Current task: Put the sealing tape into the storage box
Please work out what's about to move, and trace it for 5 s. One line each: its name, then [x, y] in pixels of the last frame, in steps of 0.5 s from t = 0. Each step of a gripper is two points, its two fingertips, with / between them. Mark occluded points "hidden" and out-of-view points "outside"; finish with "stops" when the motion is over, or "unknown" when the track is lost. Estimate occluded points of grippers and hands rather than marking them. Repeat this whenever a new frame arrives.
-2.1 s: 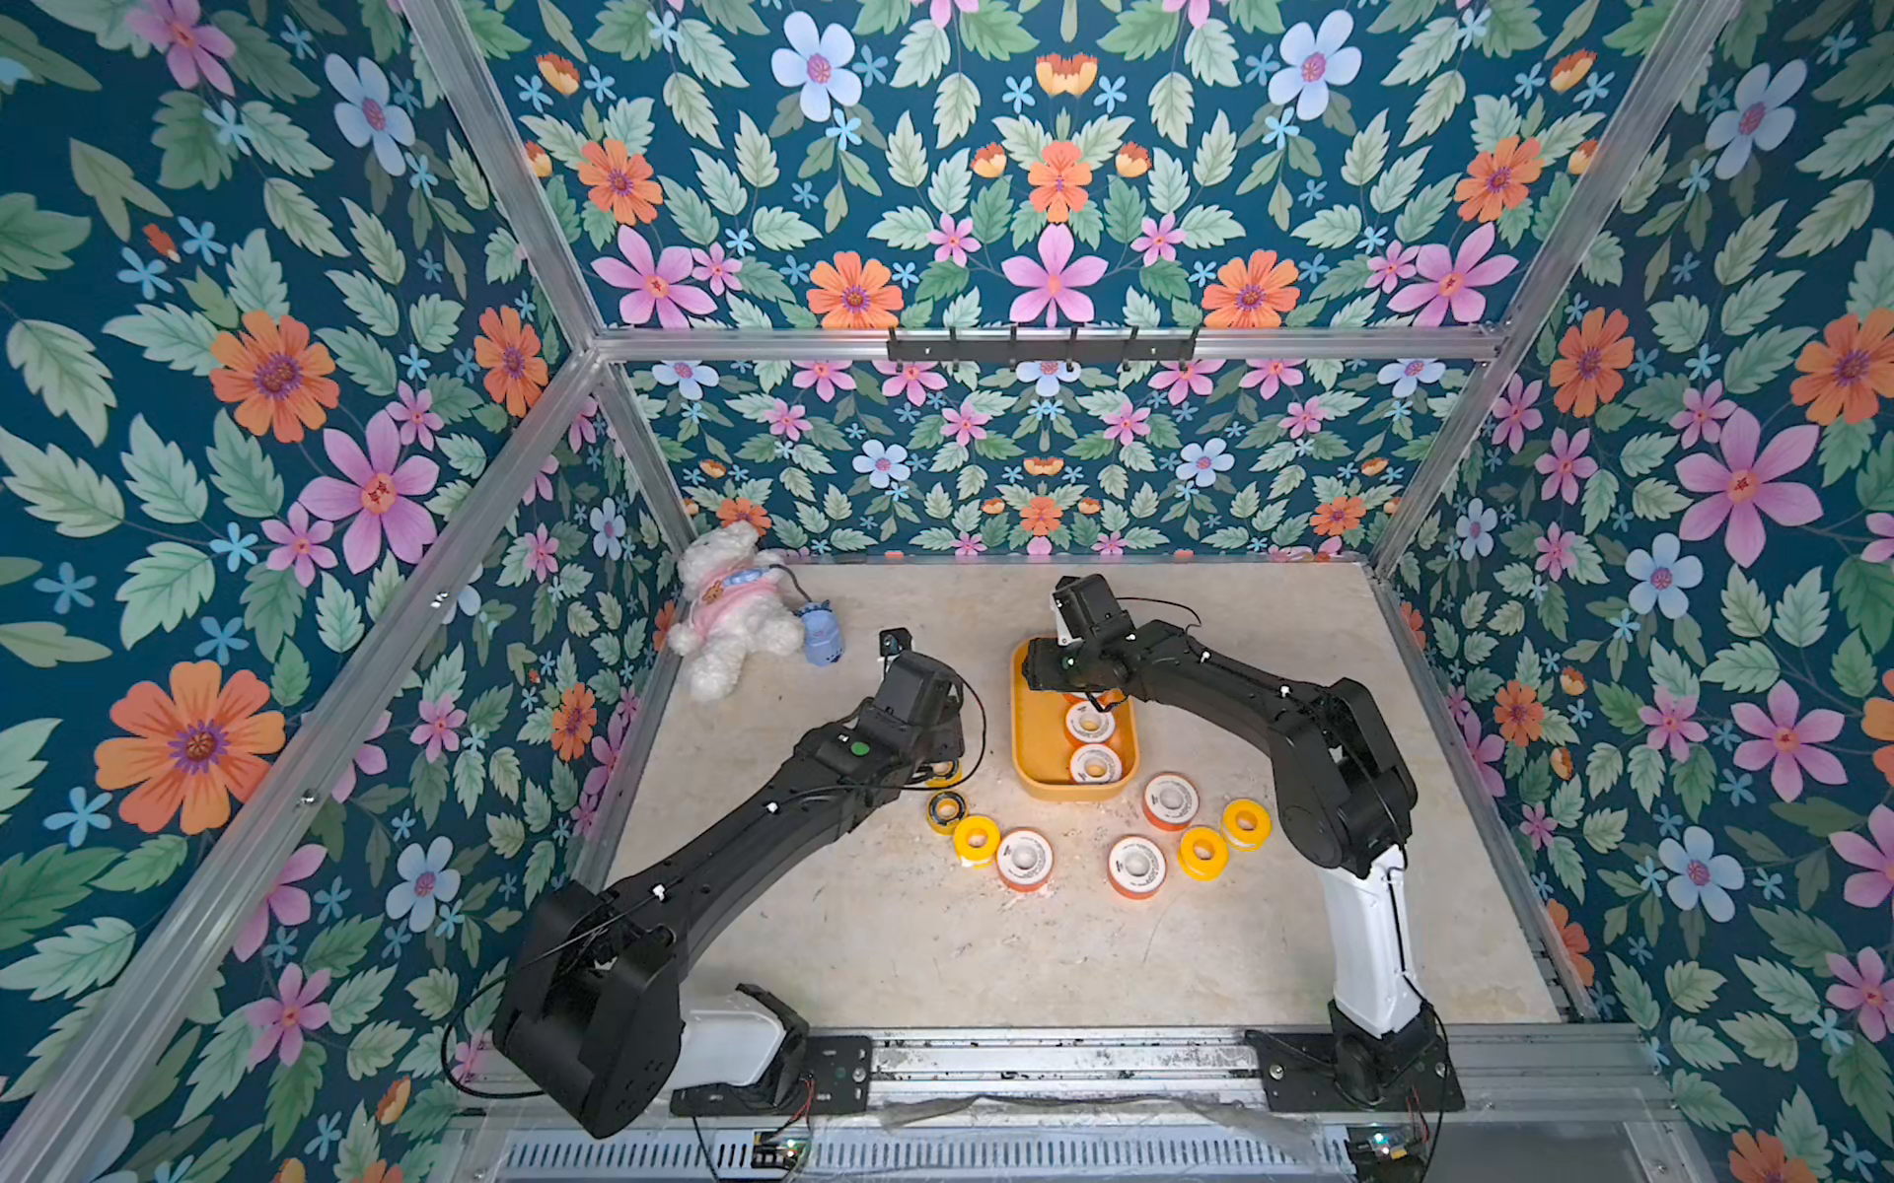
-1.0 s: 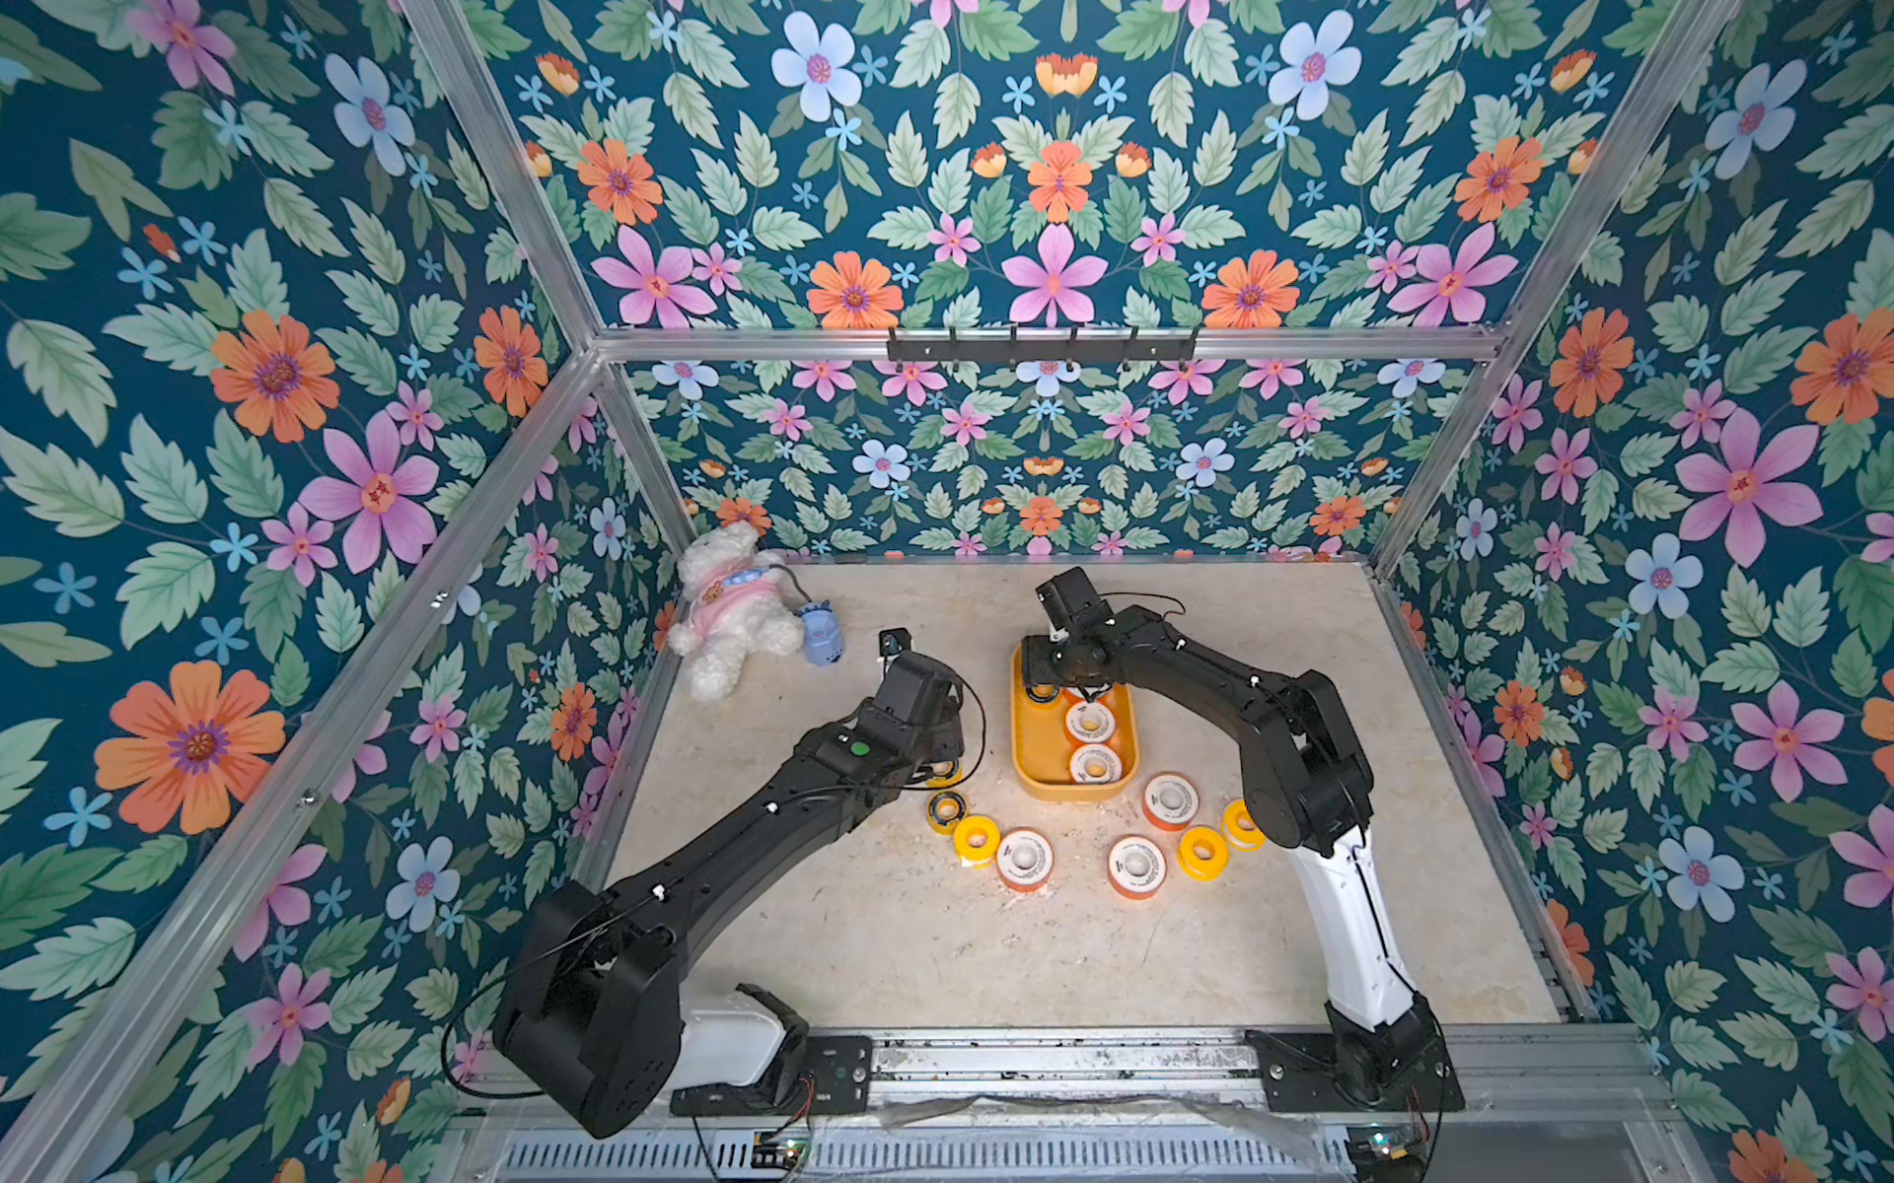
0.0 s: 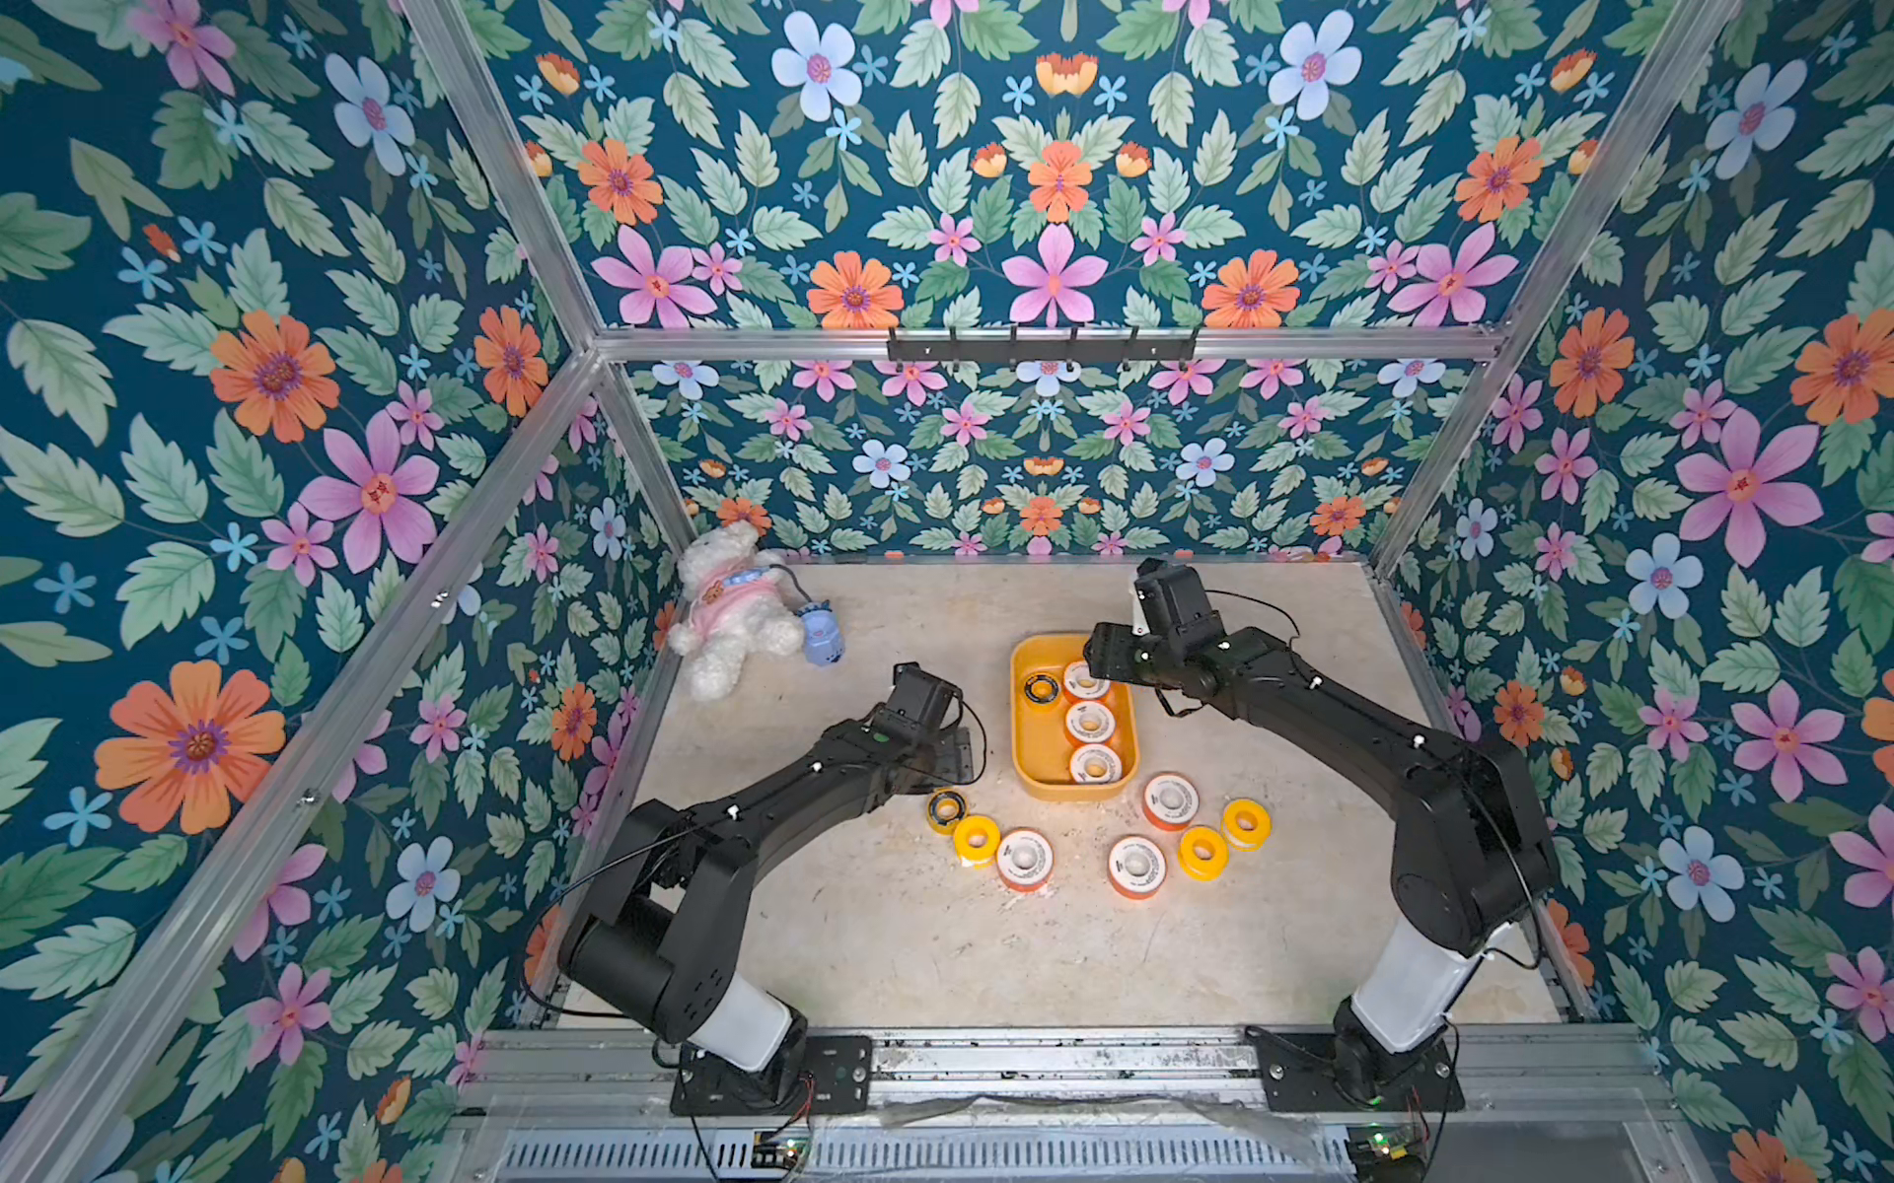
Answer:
left gripper: [959, 742]/[959, 784] [967, 753]/[964, 785] [961, 745]/[958, 778] [987, 719]/[984, 752] [1031, 704]/[1026, 736] [1051, 705]/[1045, 737] [1051, 706]/[1045, 739] [1049, 707]/[1043, 740] [1046, 707]/[1040, 742] [1045, 705]/[1039, 744] [1031, 702]/[1026, 744]
right gripper: [1095, 639]/[1092, 677] [1122, 654]/[1119, 692] [1124, 654]/[1121, 692] [1126, 668]/[1123, 703] [1127, 683]/[1125, 712] stops

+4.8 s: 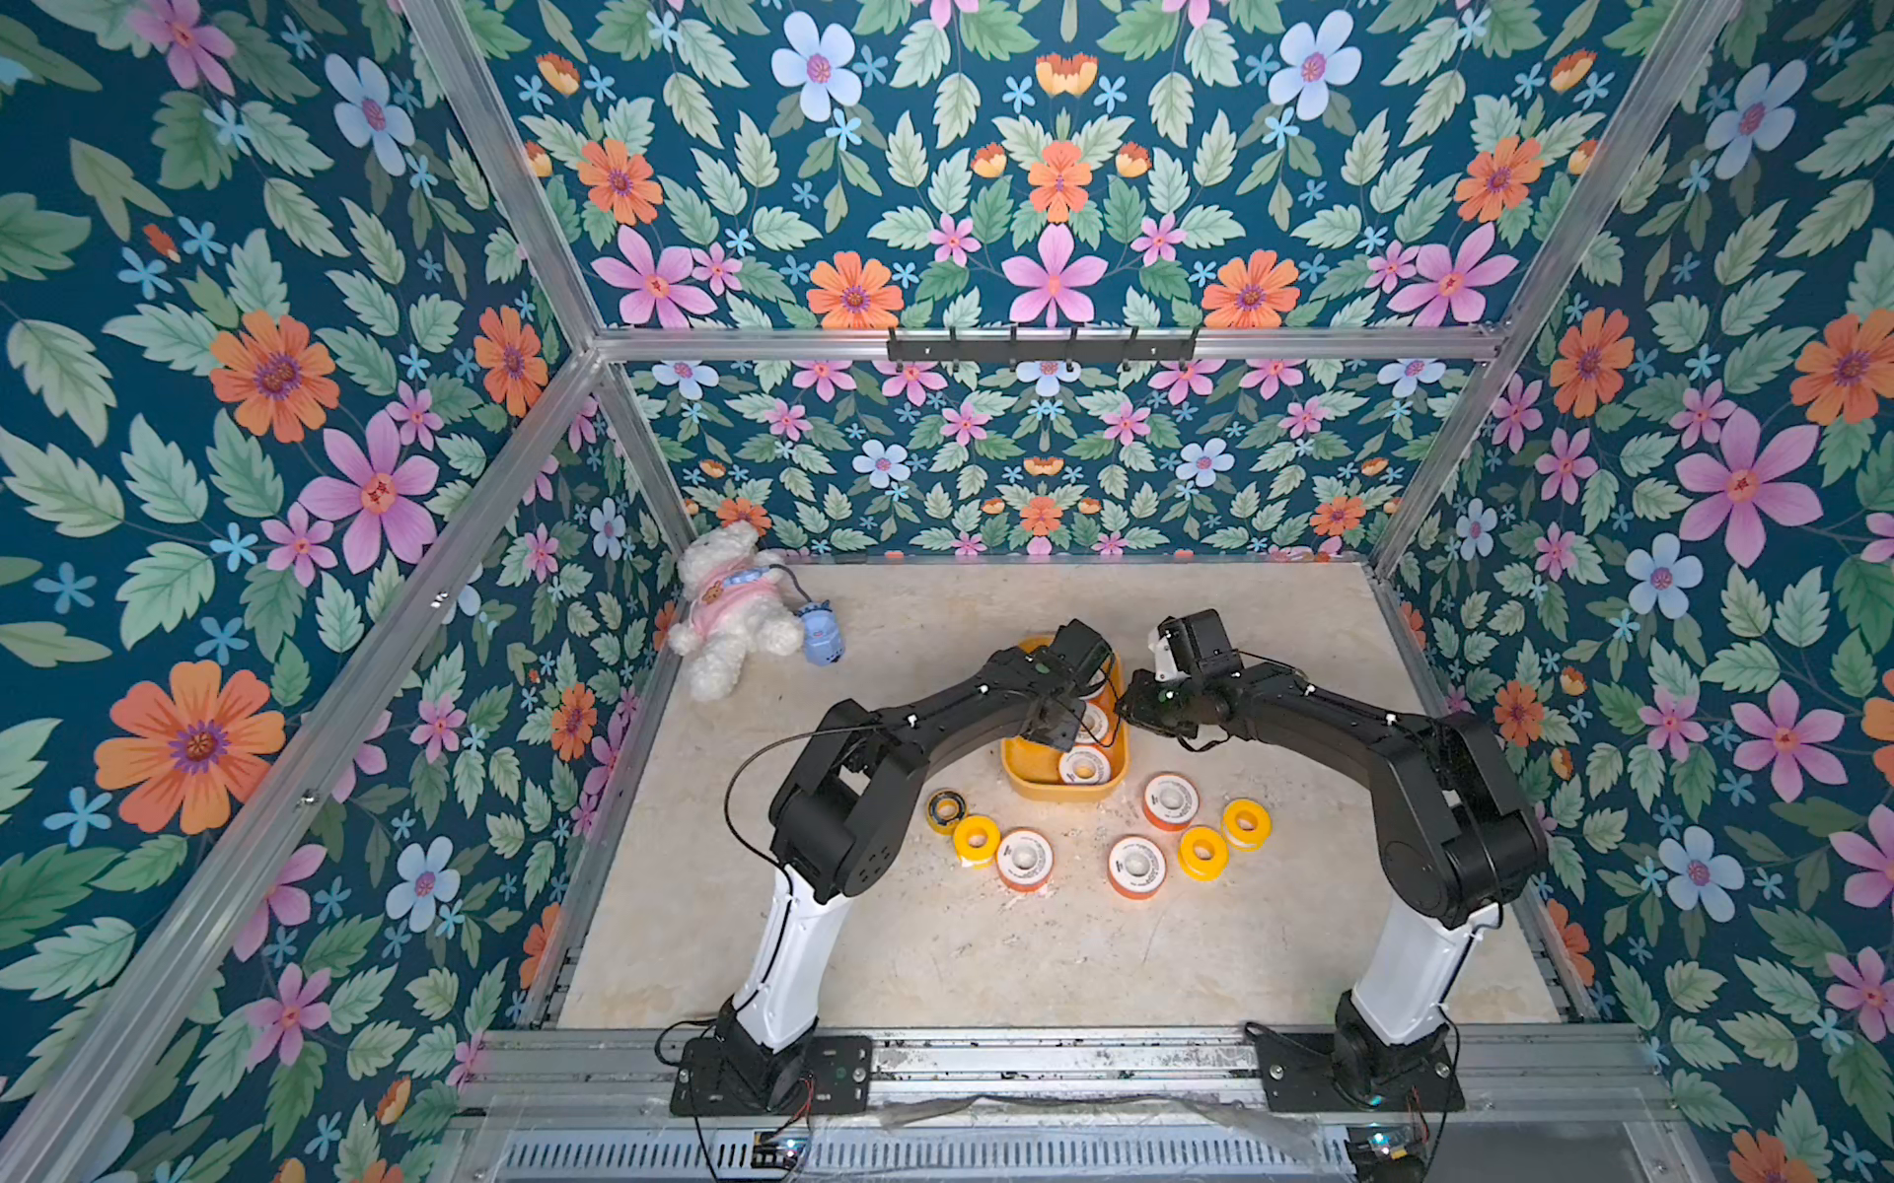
yellow tape roll: [974, 840] [974, 840] [974, 840] [973, 842] [970, 854] [968, 867] [973, 897] stops
left gripper: [1045, 704]/[1039, 745] [1010, 700]/[1007, 741] [975, 696]/[975, 737] [954, 741]/[953, 780] [959, 765]/[956, 806] [965, 790]/[959, 831] [967, 798]/[962, 828] [963, 790]/[957, 820] [980, 761]/[974, 791] [1037, 731]/[1030, 760] [1055, 738]/[1046, 767]

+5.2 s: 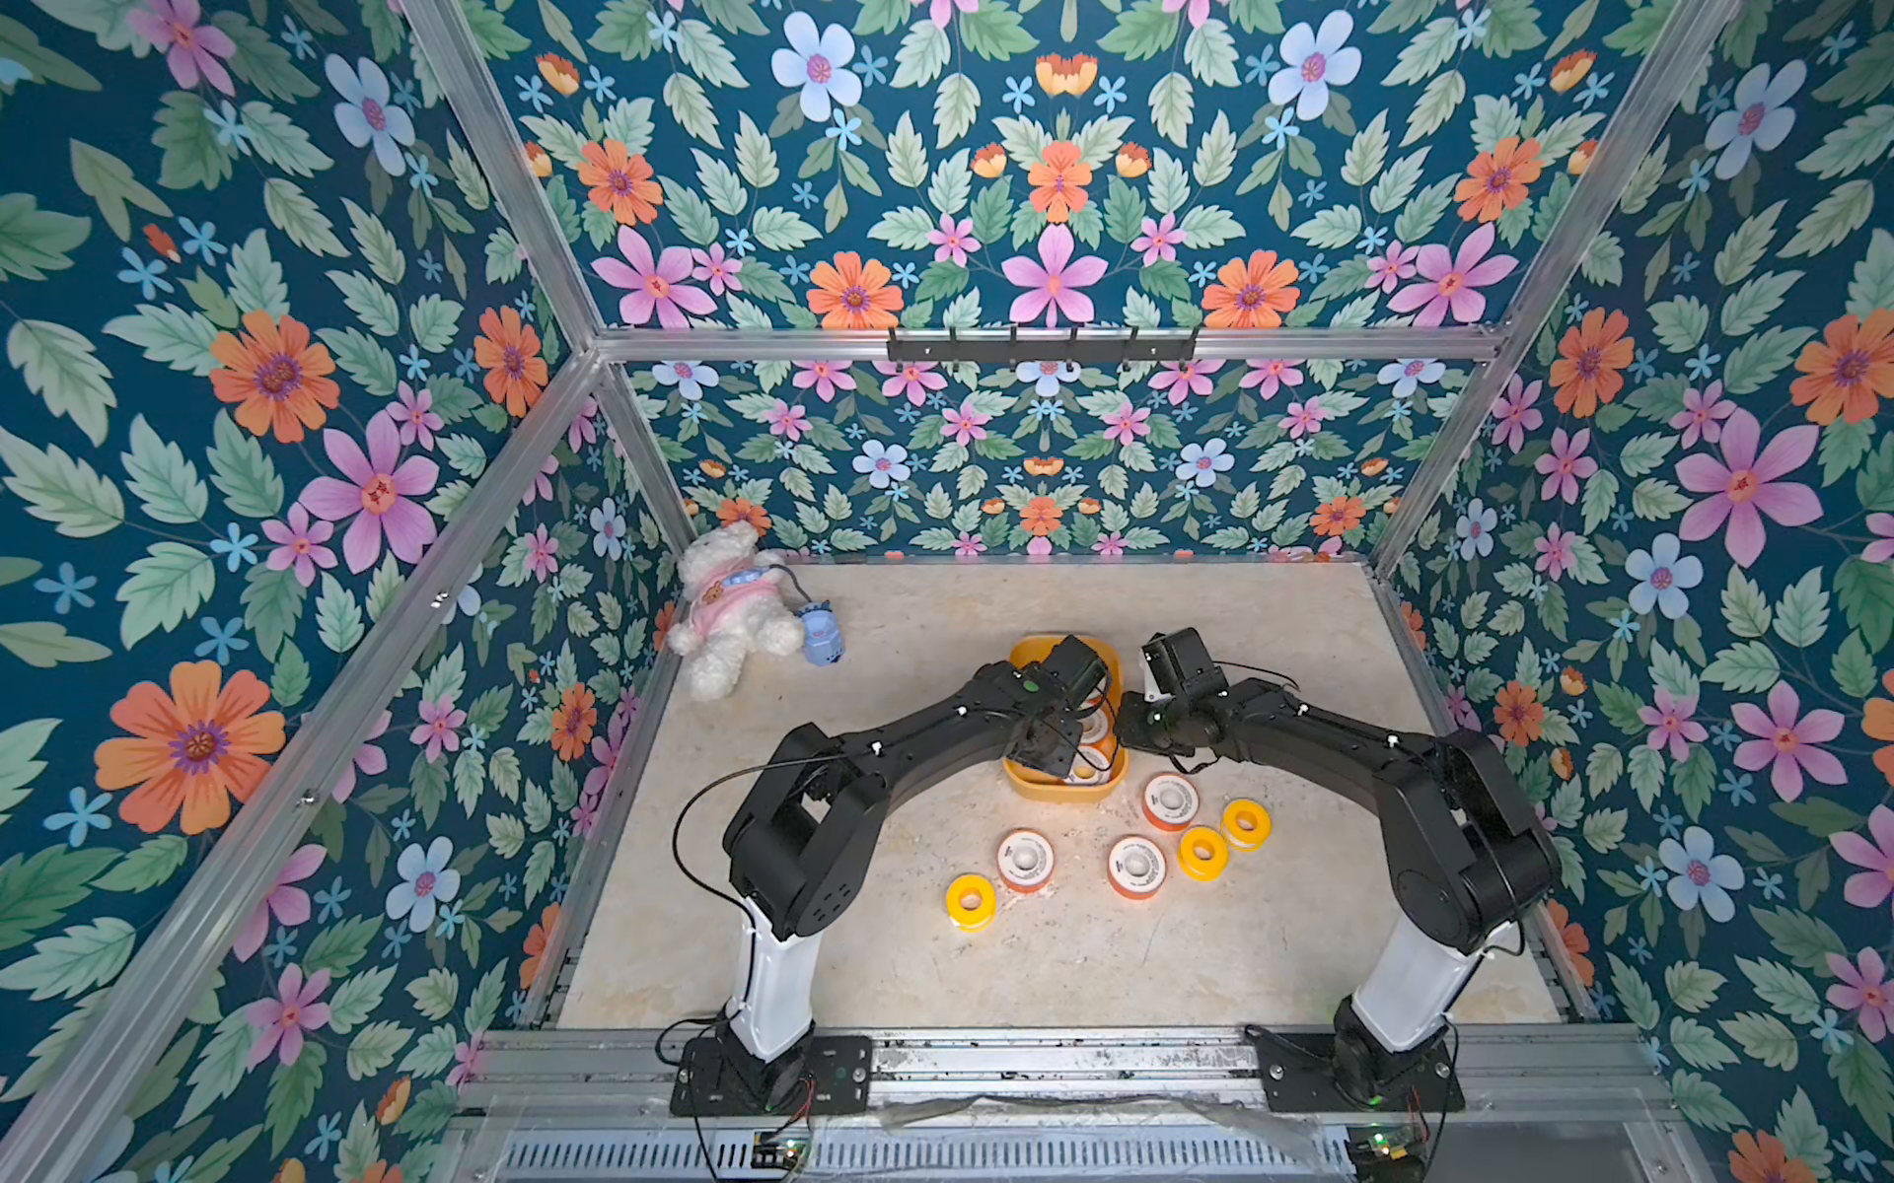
white and orange tape roll: [1169, 799] [1169, 799] [1169, 799] [1169, 799] [1169, 799] [1169, 799] hidden hidden hidden [1178, 760] [1153, 709]
left gripper: [1054, 742]/[1045, 772] [1051, 745]/[1042, 775] [1051, 745]/[1042, 779] [1051, 739]/[1042, 778] [1000, 704]/[1000, 745] [951, 709]/[954, 750] stops
right gripper: [1119, 716]/[1119, 736] [1119, 716]/[1119, 736] [1119, 716]/[1119, 736] [1122, 710]/[1122, 736] [1151, 695]/[1151, 739] [1144, 751]/[1147, 798] [1142, 774]/[1145, 821] [1140, 778]/[1143, 825] [1137, 773]/[1140, 821] [1157, 747]/[1159, 791] [1144, 684]/[1146, 723]

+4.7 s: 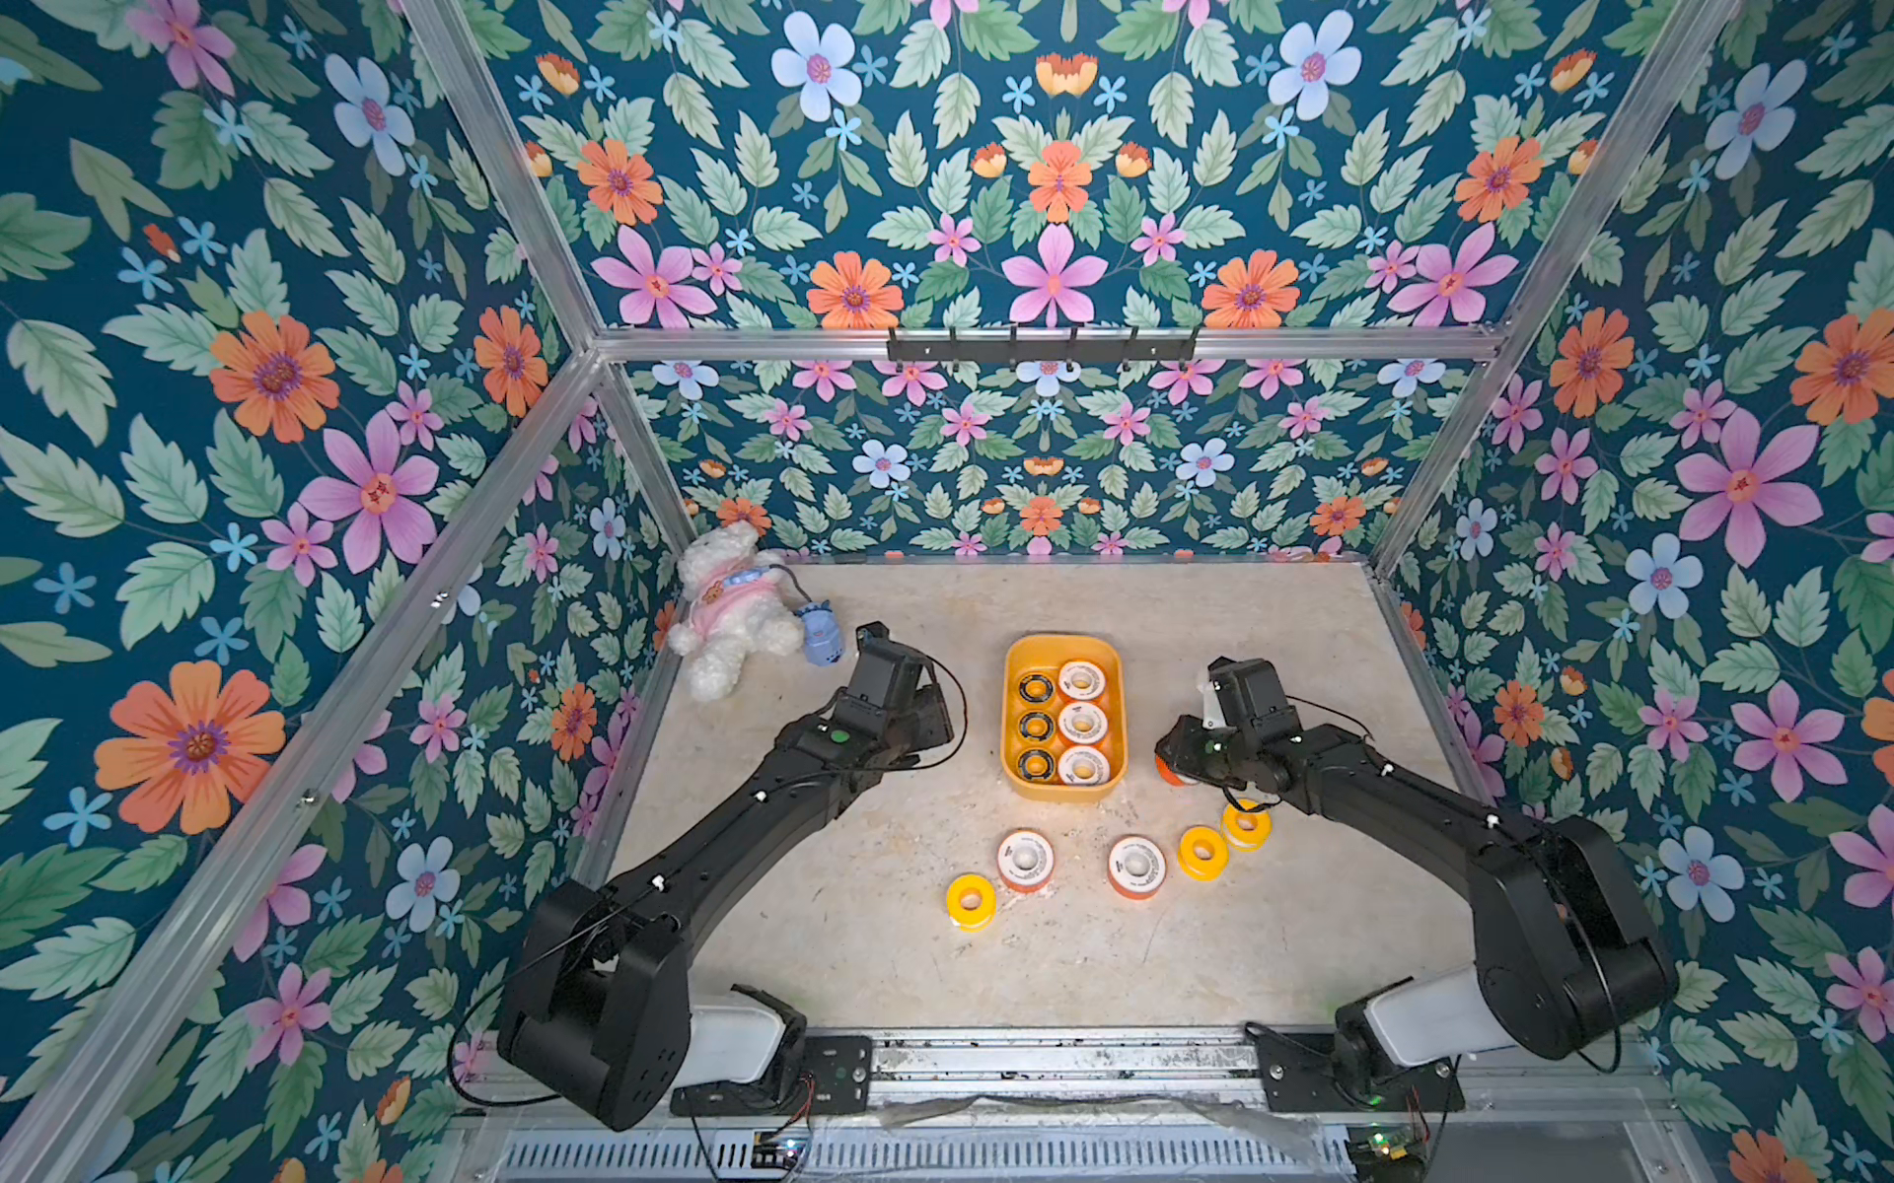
white and orange tape roll: [1178, 760] [1136, 674] [1098, 667] stops
left gripper: [938, 704]/[941, 745] [938, 704]/[941, 745] [938, 704]/[941, 745] [938, 704]/[941, 745] [951, 718]/[951, 762] [972, 743]/[968, 789] [993, 767]/[985, 817] [1014, 796]/[1001, 846] [1018, 814]/[1004, 864] [1021, 831]/[1006, 881] [1021, 831]/[1006, 875]
right gripper: [1169, 733]/[1169, 775] [1127, 651]/[1131, 689] [1091, 640]/[1094, 680] [1083, 639]/[1086, 682] [1093, 644]/[1094, 686] [1109, 652]/[1108, 692] [1124, 661]/[1122, 697] stops

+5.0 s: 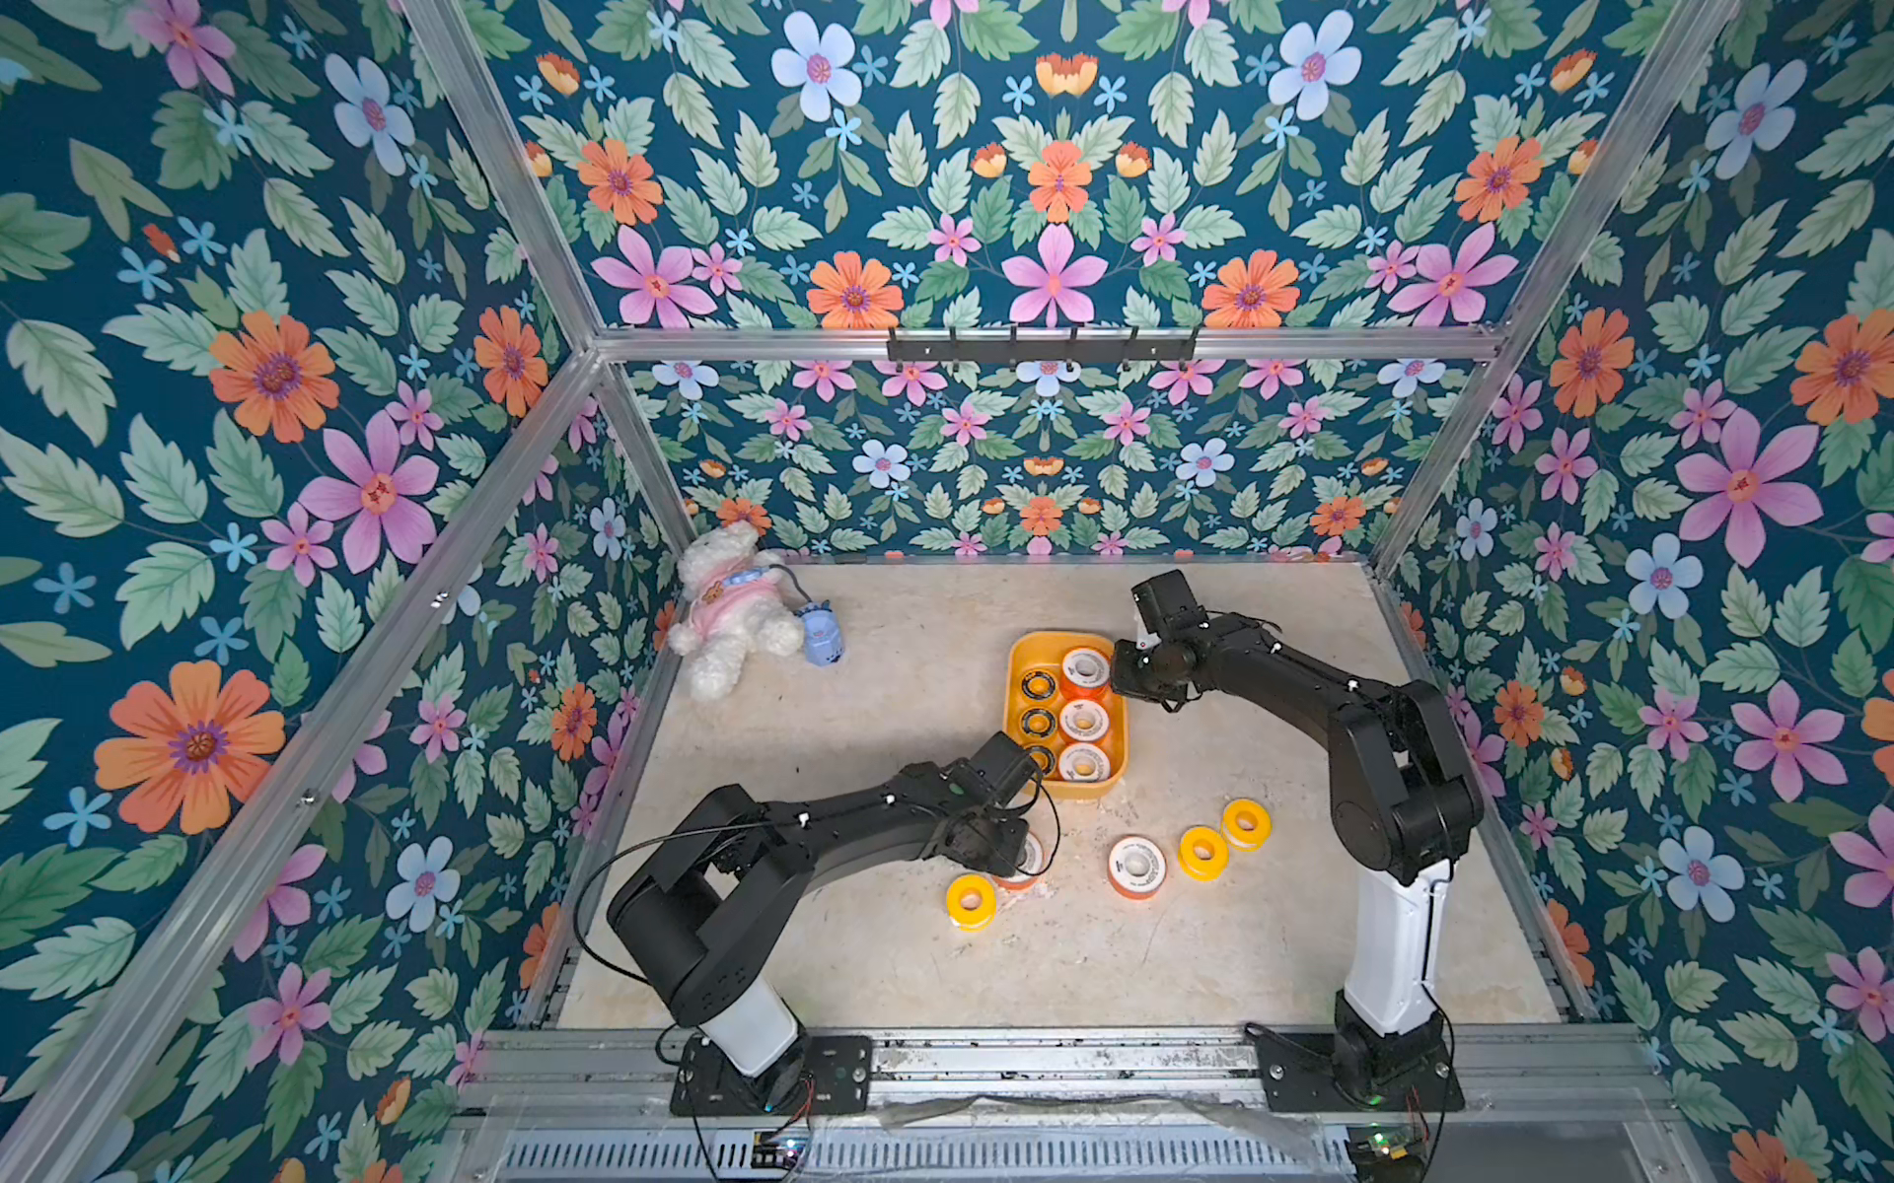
white and orange tape roll: [1015, 858] [1009, 840] [1036, 787] [1071, 713] stops
left gripper: [1021, 831]/[1006, 875] [1015, 816]/[1000, 861] [1039, 763]/[1024, 813] [1062, 689]/[1051, 739] [1070, 684]/[1060, 732] [1071, 683]/[1062, 728] [1071, 676]/[1064, 722] [1071, 668]/[1066, 714] [1071, 660]/[1068, 707] [1028, 680]/[1027, 726] [984, 701]/[985, 744]
right gripper: [1119, 665]/[1119, 686] [1116, 665]/[1116, 686] [1119, 662]/[1119, 683] [1116, 662]/[1116, 683] [1116, 662]/[1116, 683] [1116, 662]/[1116, 683] [1121, 659]/[1121, 685] [1127, 655]/[1127, 687] [1133, 651]/[1133, 689] [1125, 714]/[1129, 756] [1118, 777]/[1126, 823]

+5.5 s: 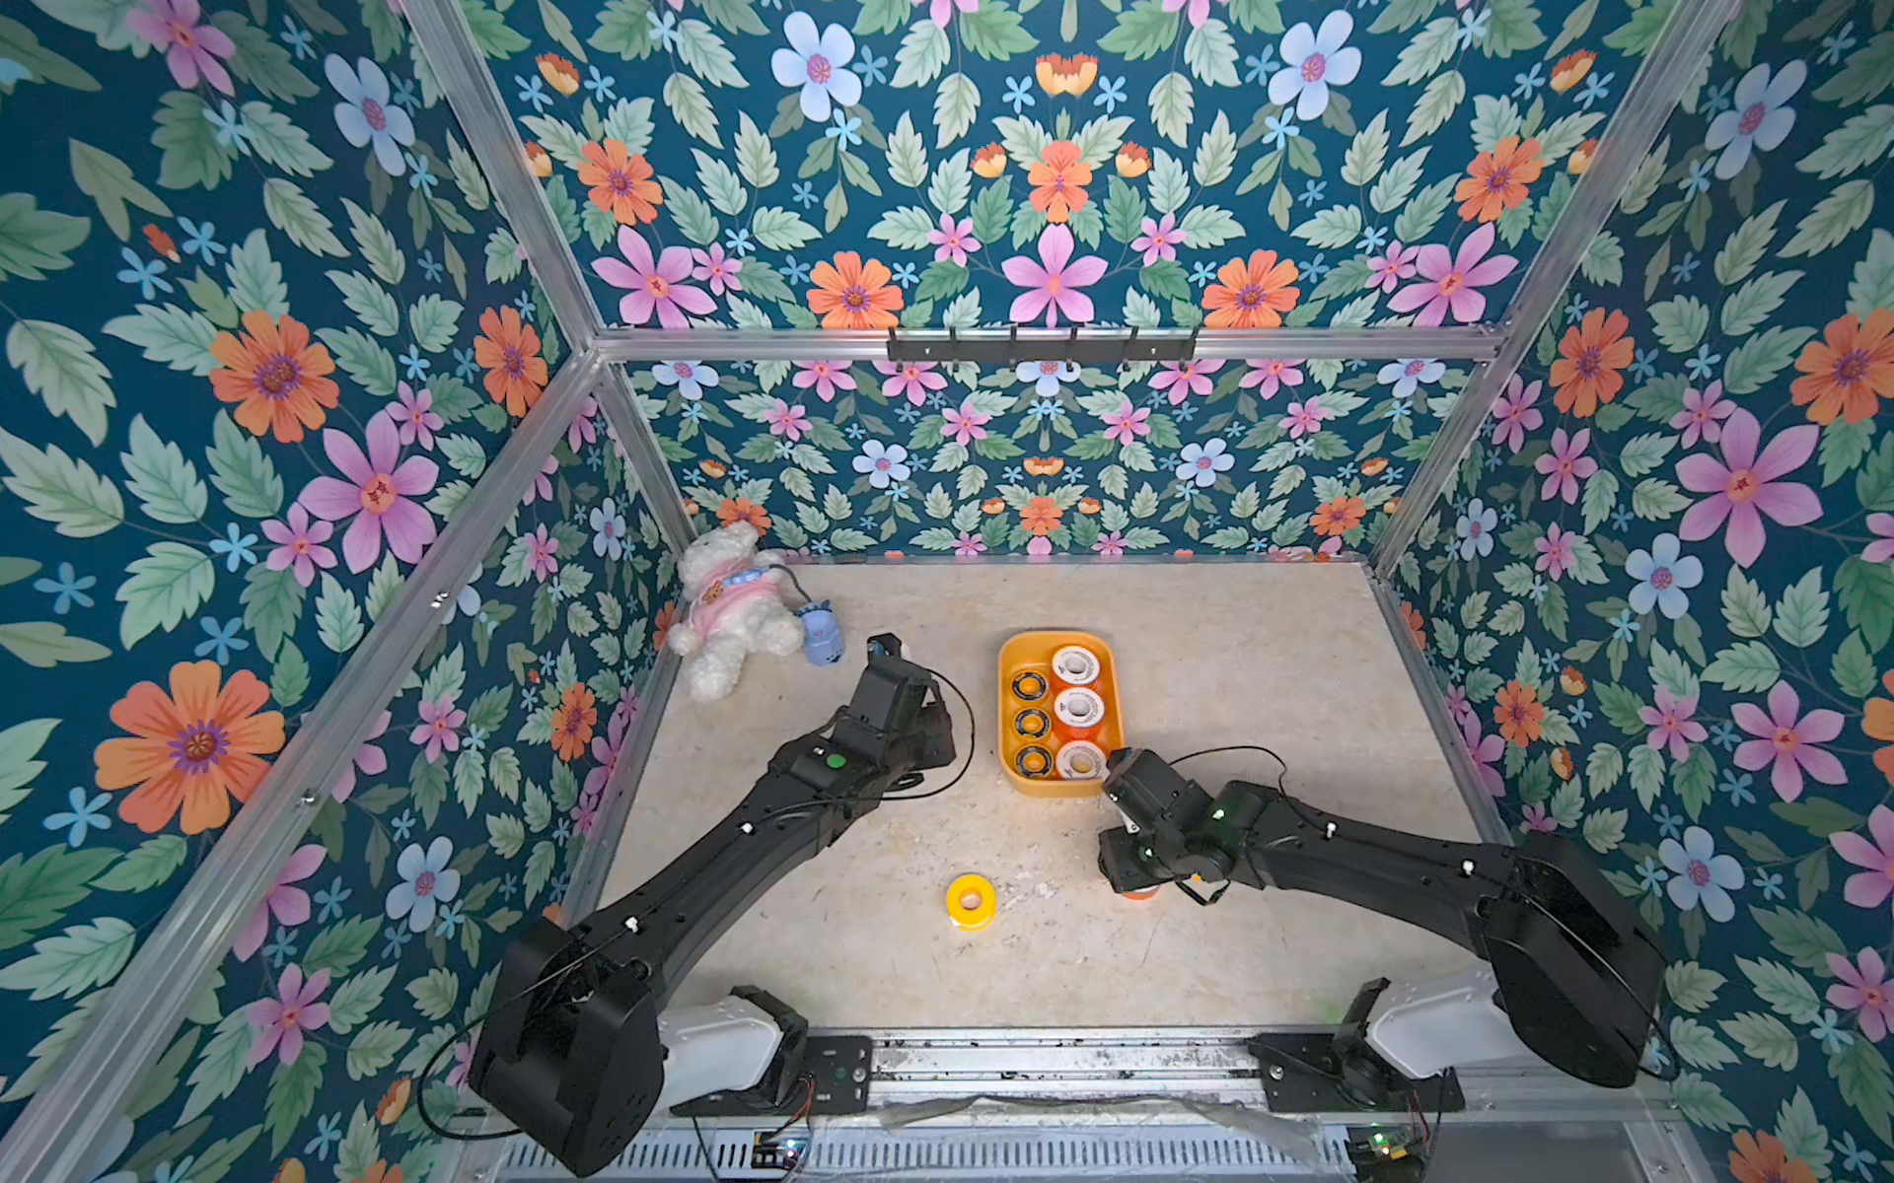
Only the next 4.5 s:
white and orange tape roll: [1136, 867] [1136, 867] [1136, 867] hidden [1098, 790] [1071, 733] [1079, 743] stops
right gripper: [1110, 840]/[1122, 890] [1106, 843]/[1119, 892] [1102, 845]/[1116, 893] [1107, 831]/[1116, 878] [1089, 766]/[1095, 807] [1062, 710]/[1068, 751] [1070, 717]/[1076, 761] stops

